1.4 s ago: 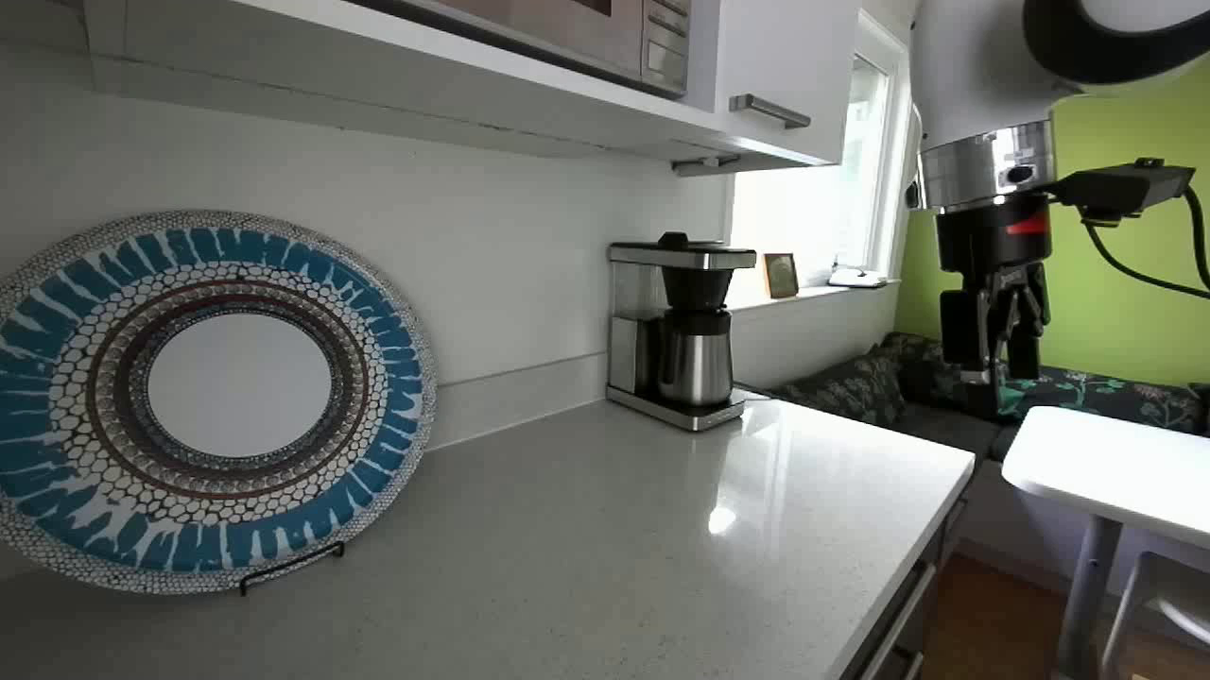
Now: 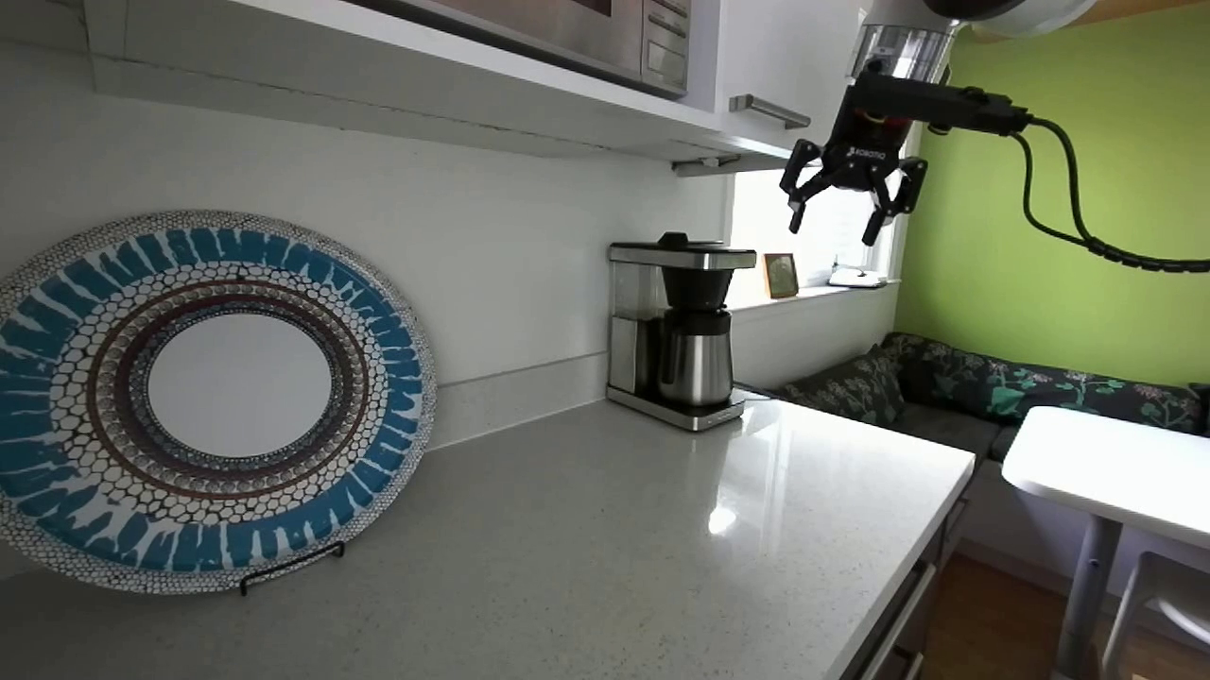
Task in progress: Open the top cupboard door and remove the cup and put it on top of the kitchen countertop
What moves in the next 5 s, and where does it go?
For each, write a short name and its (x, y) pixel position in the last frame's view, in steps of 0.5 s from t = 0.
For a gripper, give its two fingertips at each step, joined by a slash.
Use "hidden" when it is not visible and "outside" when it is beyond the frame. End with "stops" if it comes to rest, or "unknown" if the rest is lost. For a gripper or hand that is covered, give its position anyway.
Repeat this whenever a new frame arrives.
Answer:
white cupboard door: (785, 68) (785, 68) (785, 68) (785, 68) (785, 68) (785, 68) (785, 68) (785, 68) (788, 68) (804, 68) (838, 67)
gripper: (865, 244)/(796, 235) (884, 200)/(818, 188) (911, 161)/(845, 144) (904, 128)/(840, 105) (866, 119)/(806, 90) (823, 122)/(769, 88) (806, 132)/(753, 97) (797, 141)/(745, 106) (806, 146)/(752, 115) (850, 140)/(791, 117) (909, 132)/(849, 114)

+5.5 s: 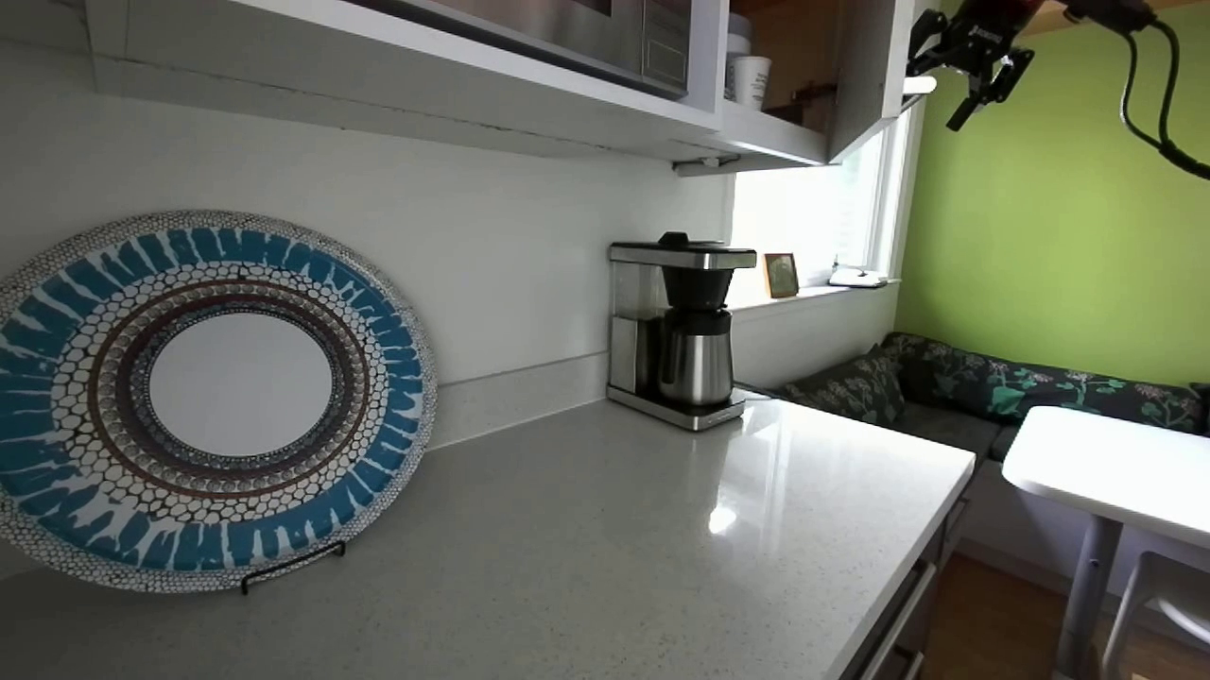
white cupboard door: (870, 66) (899, 67) (928, 68) (935, 68) (944, 68) (954, 68) (959, 68) stops
gripper: (948, 131)/(892, 112) (996, 132)/(944, 113) (1015, 134)/(966, 114) (1021, 135)/(973, 115) (1030, 138)/(986, 116) (1036, 143)/(996, 117) (1025, 137)/(982, 111) (1018, 132)/(973, 109) (1081, 108)/(1027, 96) (1177, 84)/(1113, 85) outside/(1187, 82)

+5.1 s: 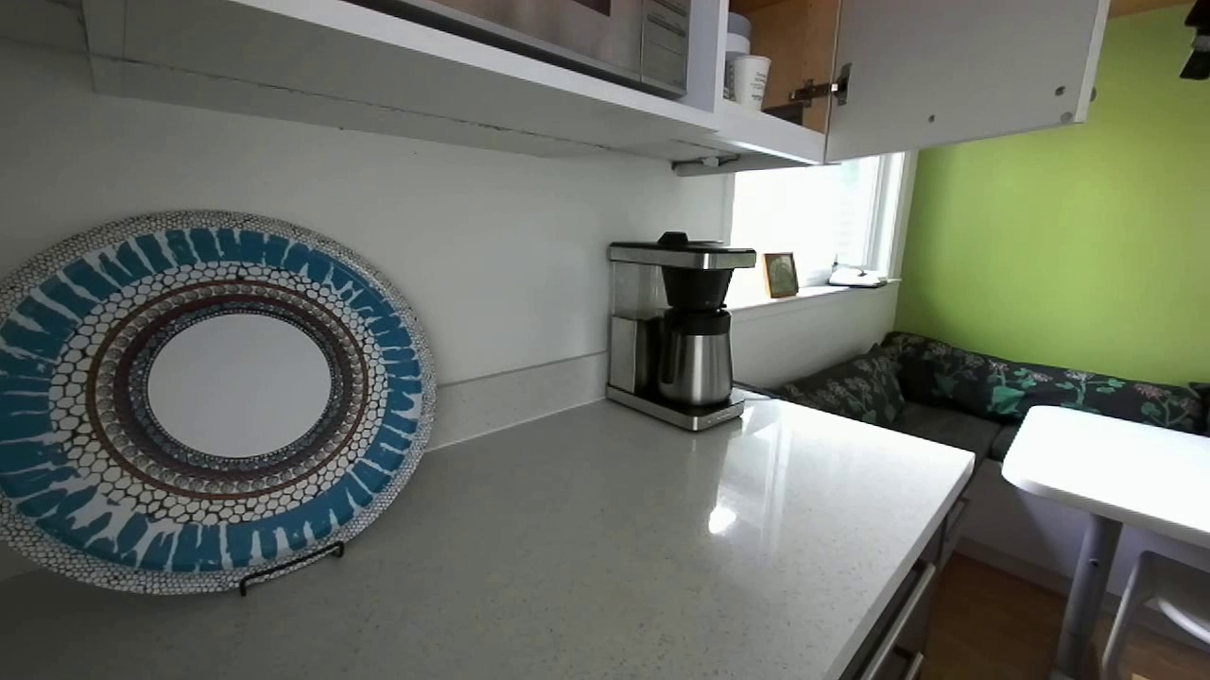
gripper: outside/(1189, 81) outside/(1137, 86) (1069, 83)/(980, 65) (944, 104)/(870, 77) (940, 105)/(867, 78) (894, 111)/(831, 83) (865, 95)/(810, 66) (838, 87)/(789, 58) (817, 86)/(771, 57) (817, 84)/(770, 56) (819, 71)/(771, 44)

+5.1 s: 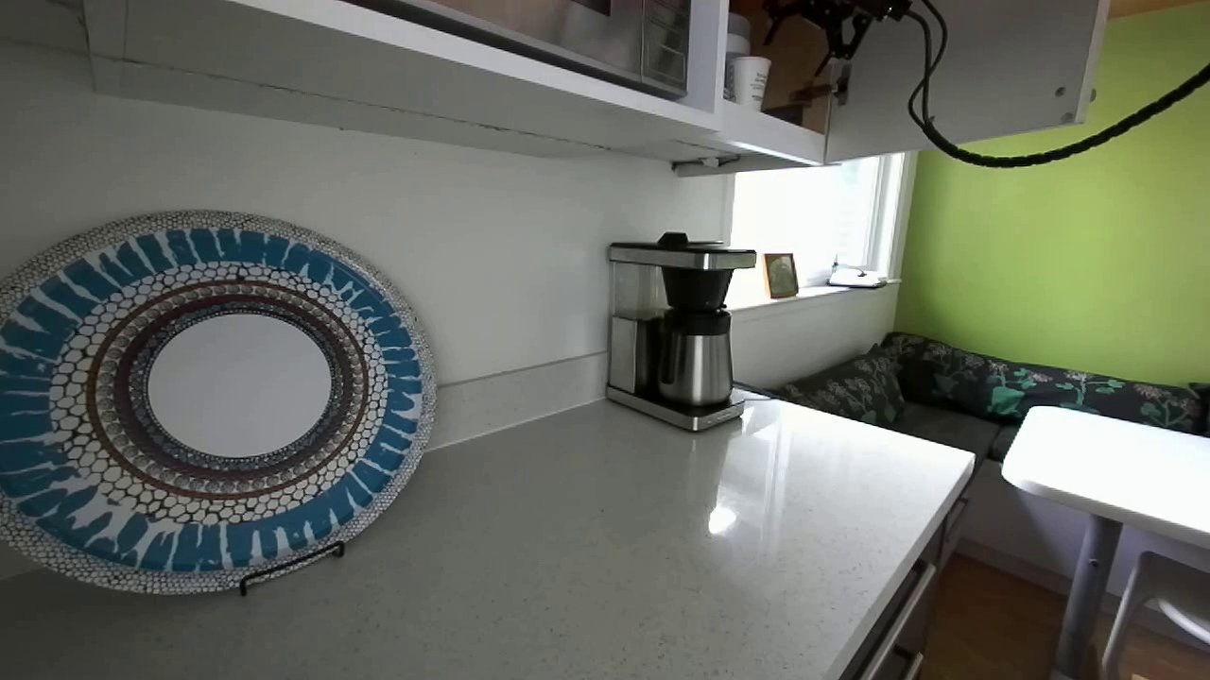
white paper cup: (749, 85) (749, 85) (749, 85) (750, 85) (753, 81) (761, 64) (787, 44) (822, 35) (849, 56) (867, 99) (874, 134)
gripper: (816, 73)/(770, 46) (800, 83)/(756, 54) (791, 86)/(748, 57) (781, 95)/(754, 78) (772, 84)/(770, 83) (781, 71)/(780, 70) (808, 50)/(806, 49) (849, 39)/(847, 38) (877, 58)/(875, 58) (895, 102)/(893, 102) (913, 145)/(911, 145)

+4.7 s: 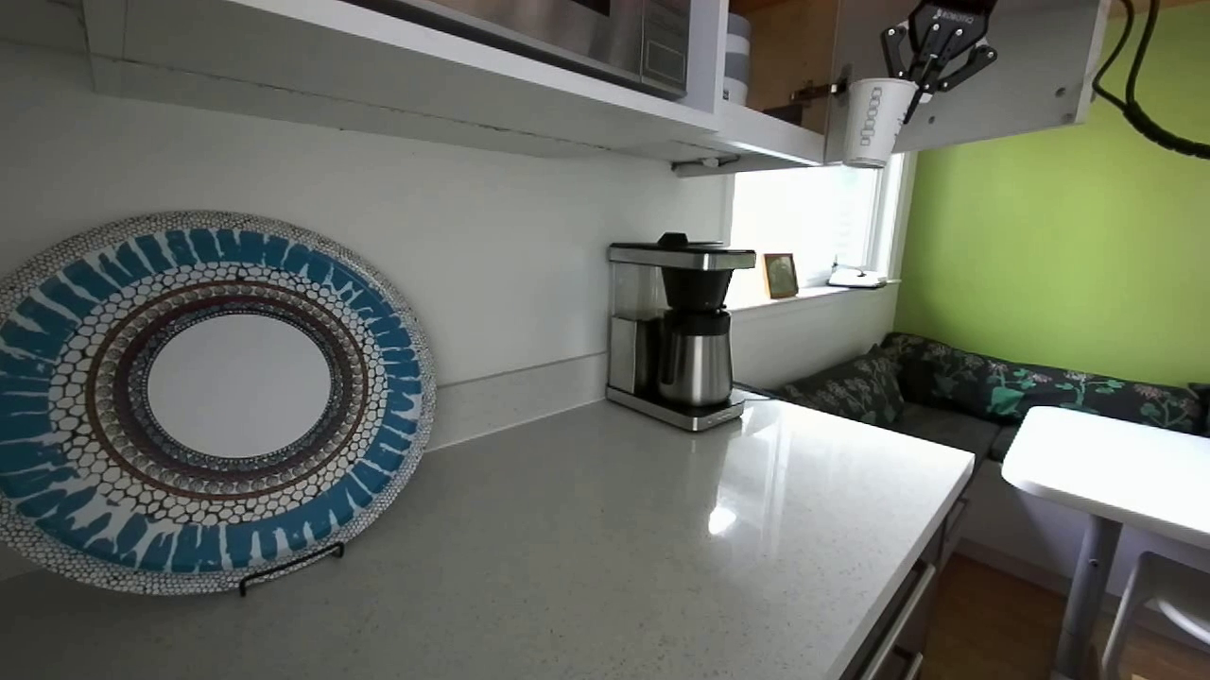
white paper cup: (875, 121) (874, 146) (872, 171) (859, 220) (841, 291) (839, 332) (826, 356) (818, 397) (813, 434) (814, 456) (815, 468)
gripper: (903, 124)/(901, 124) (913, 162)/(911, 162) (913, 167)/(911, 167) (880, 213)/(878, 213) (863, 284)/(861, 283) (860, 326)/(859, 326) (851, 344)/(849, 344) (826, 392)/(824, 392) (829, 430)/(828, 430) (828, 452)/(827, 452) (833, 449)/(814, 451)

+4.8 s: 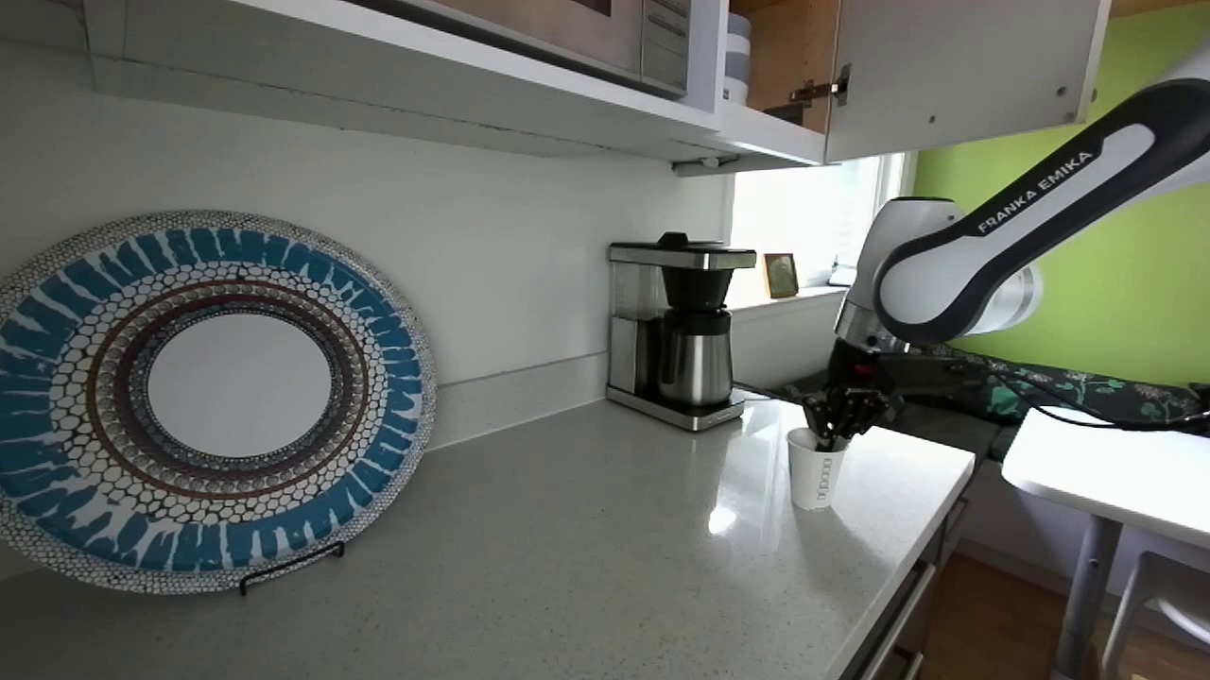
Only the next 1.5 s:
gripper: (831, 457)/(822, 458) (839, 410)/(804, 412) (865, 343)/(817, 342) (875, 306)/(824, 302)

